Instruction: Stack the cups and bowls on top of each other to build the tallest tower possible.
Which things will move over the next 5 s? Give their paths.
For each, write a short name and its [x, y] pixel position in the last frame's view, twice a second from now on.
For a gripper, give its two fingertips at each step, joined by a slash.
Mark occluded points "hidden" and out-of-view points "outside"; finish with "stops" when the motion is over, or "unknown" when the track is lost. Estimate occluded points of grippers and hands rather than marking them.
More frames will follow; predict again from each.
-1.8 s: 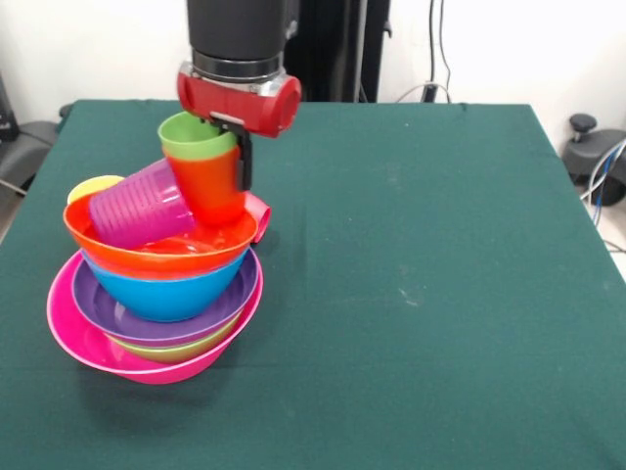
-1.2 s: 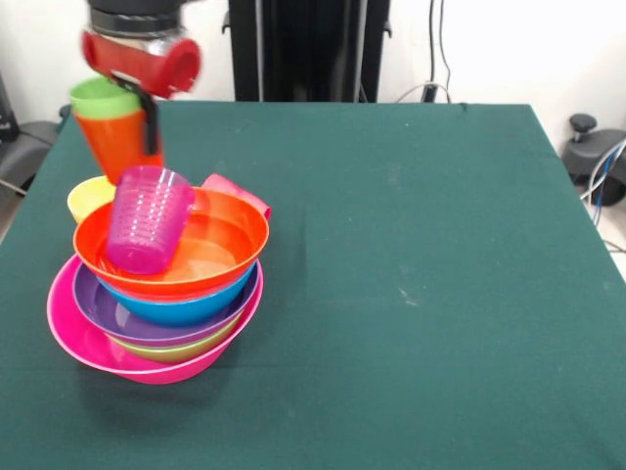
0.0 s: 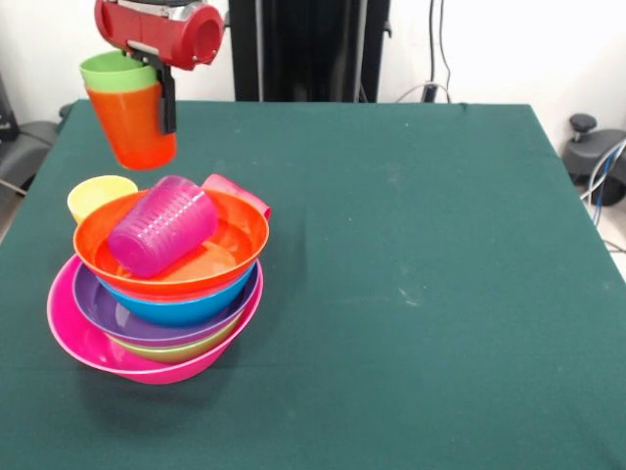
orange cup with nested green cup: [129, 111] [122, 110] [135, 112] [196, 115] [185, 120] [158, 138] [165, 163] [170, 157] [152, 130] [142, 116] [146, 121]
gripper: [156, 139]/[156, 138] [151, 138]/[150, 138] [164, 140]/[164, 139] [227, 142]/[227, 141] [215, 143]/[215, 143] [178, 168]/[178, 168] [198, 194]/[197, 194] [202, 191]/[201, 191] [180, 157]/[179, 157] [170, 144]/[169, 144] [173, 149]/[172, 149]

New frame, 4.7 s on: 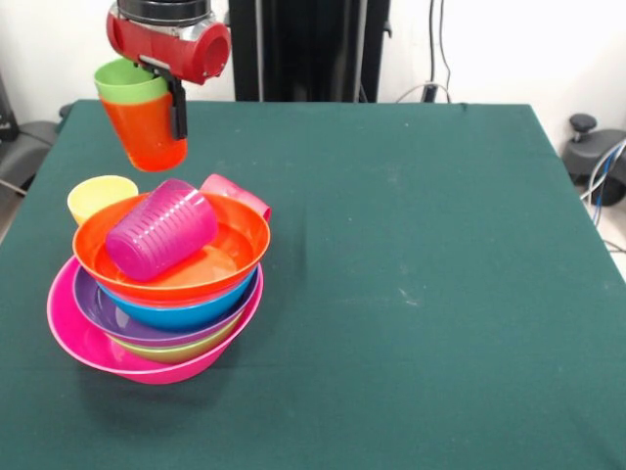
orange cup with nested green cup: [141, 115] [148, 124] [138, 123] [110, 99] [98, 107] [119, 126] [174, 151] [214, 165] [203, 163] [176, 159] [158, 156]
gripper: [170, 144]/[169, 144] [176, 154]/[176, 153] [169, 155]/[169, 154] [135, 128]/[135, 128] [122, 139]/[121, 139] [147, 164]/[146, 163] [216, 190]/[216, 190] [256, 202]/[255, 202] [239, 199]/[238, 199] [203, 195]/[202, 194] [191, 192]/[190, 192]

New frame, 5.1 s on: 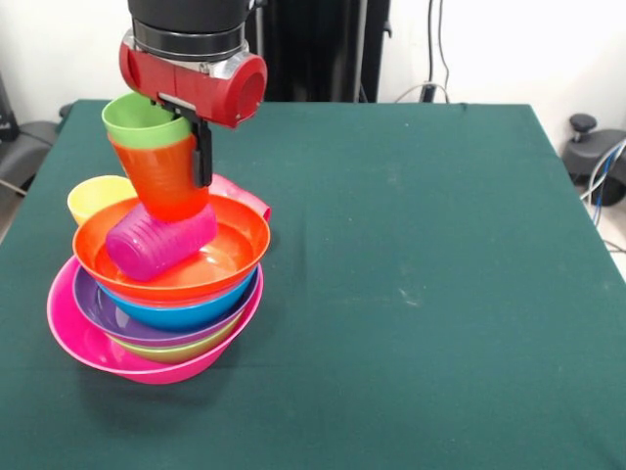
orange cup with nested green cup: [158, 156] [158, 160] [162, 160] [165, 164] [171, 168] [173, 170] [179, 176] [207, 190] [230, 199] [229, 198] [232, 228]
gripper: [190, 192]/[189, 192] [191, 196]/[191, 196] [194, 197]/[193, 196] [202, 200]/[185, 193] [217, 206]/[178, 189] [218, 206]/[179, 189] [220, 220]/[181, 203] [260, 245]/[219, 228] [276, 250]/[236, 233] [273, 250]/[233, 232] [310, 268]/[268, 250]

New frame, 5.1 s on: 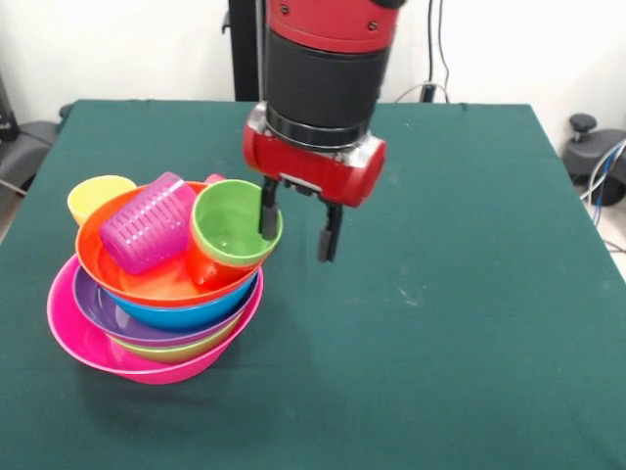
gripper: [317, 270]/[274, 252] [332, 272]/[289, 254] [310, 206]/[266, 187] [268, 36]/[221, 17] outside outside [99, 46]/[73, 31] [123, 93]/[97, 78] [147, 125]/[119, 111] [149, 160]/[121, 146] [153, 158]/[125, 144]

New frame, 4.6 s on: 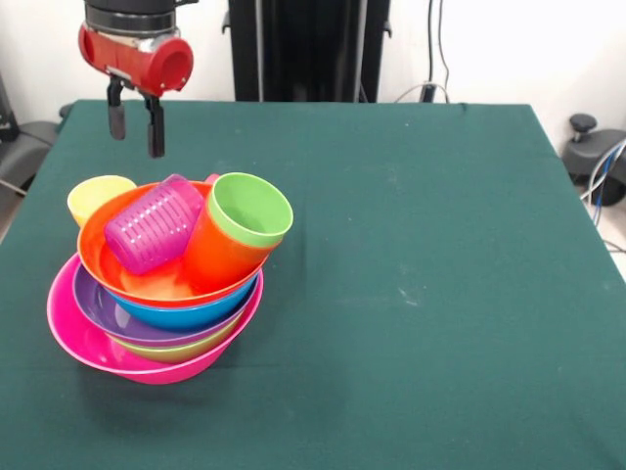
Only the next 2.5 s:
gripper: [149, 164]/[122, 150] [155, 154]/[127, 140] [138, 148]/[111, 135] [103, 154]/[80, 142] [118, 182]/[95, 171] [145, 207]/[121, 198]

